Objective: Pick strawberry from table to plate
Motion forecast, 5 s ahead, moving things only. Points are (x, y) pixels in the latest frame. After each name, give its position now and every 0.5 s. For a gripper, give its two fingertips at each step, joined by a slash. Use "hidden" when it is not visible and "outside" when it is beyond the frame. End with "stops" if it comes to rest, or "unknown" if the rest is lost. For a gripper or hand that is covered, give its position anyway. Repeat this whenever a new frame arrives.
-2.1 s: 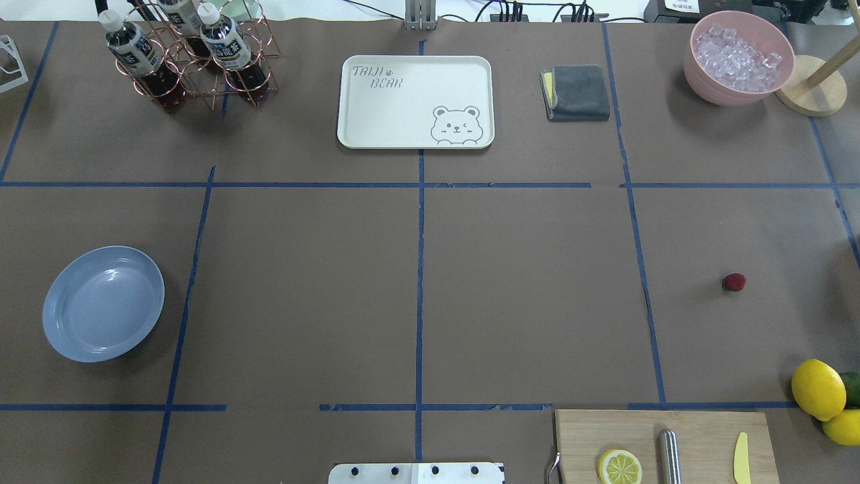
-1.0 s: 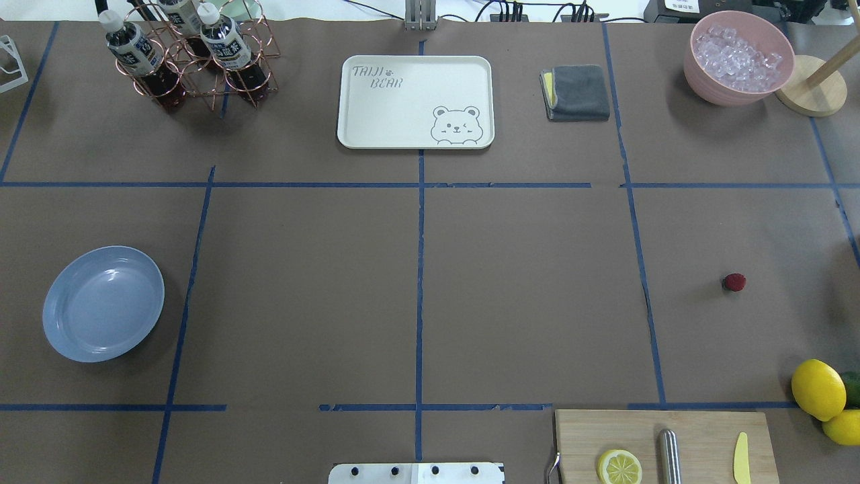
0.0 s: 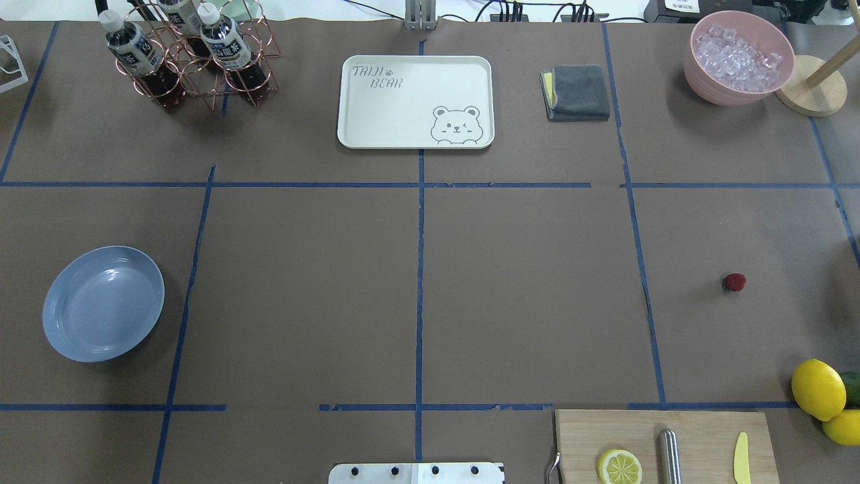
blue plate: (103, 304) (103, 304) (103, 304) (103, 304) (119, 298) (154, 284) (295, 255) (387, 263) (406, 272) (422, 280) (422, 280)
robot's left gripper: outside outside (24, 267)/(52, 277) (51, 286)/(72, 292) (67, 292)/(74, 294) (108, 269)/(109, 269) (250, 239)/(252, 239) (363, 266)/(366, 266) (373, 273)/(375, 273) (370, 274)/(373, 274) (344, 258)/(374, 259)

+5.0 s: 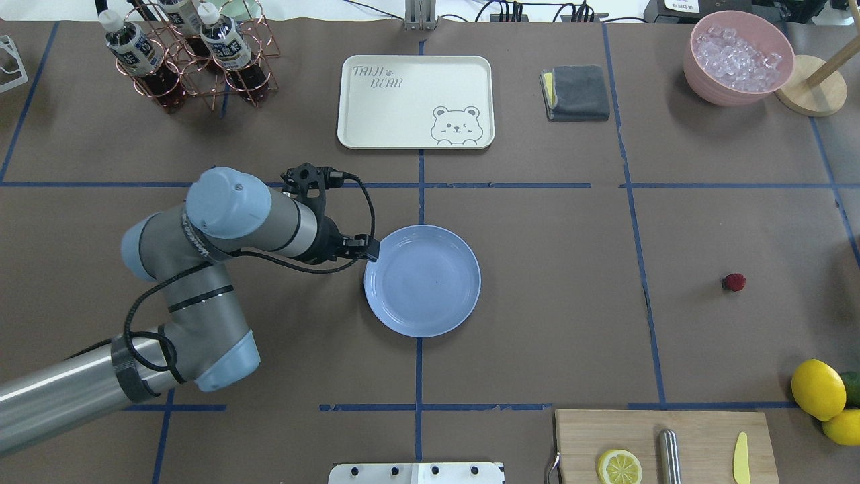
red strawberry: (734, 282) (734, 282) (734, 282) (734, 282) (734, 282) (734, 282) (734, 282) hidden hidden hidden (599, 261)
robot's left gripper: (341, 256)/(373, 258) (203, 164)/(247, 182) outside outside outside outside stops
robot's right gripper: outside outside (852, 167)/outside (805, 177)/(842, 160) (753, 212)/(795, 199) (717, 259)/(759, 245) (711, 274)/(750, 261) (709, 282)/(746, 269) (709, 286)/(737, 275) (706, 284)/(720, 279) (587, 260)/(604, 257)

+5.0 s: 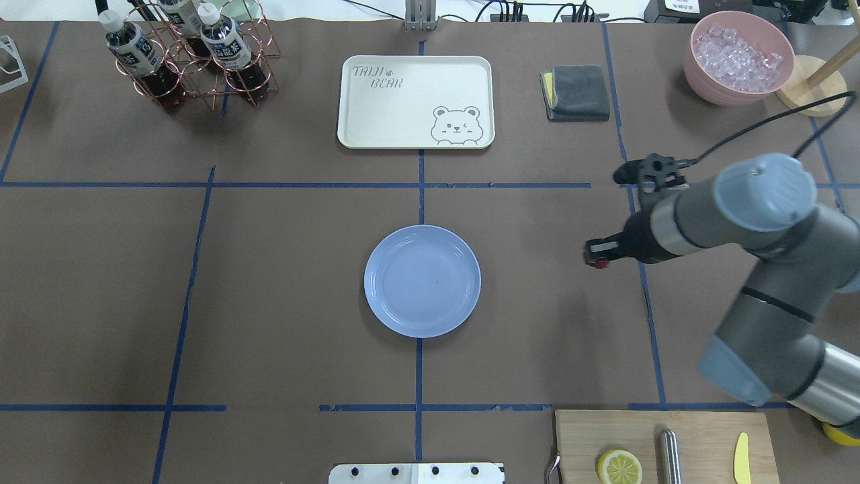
red strawberry: (599, 261) (499, 258) hidden hidden hidden hidden (423, 282) stops
robot's right gripper: (581, 260)/(597, 257) (440, 262)/(458, 261) (411, 280)/(429, 279) (412, 283)/(429, 282) (398, 282)/(432, 280) (439, 227)/(493, 223) (651, 143)/(702, 126) outside outside outside outside

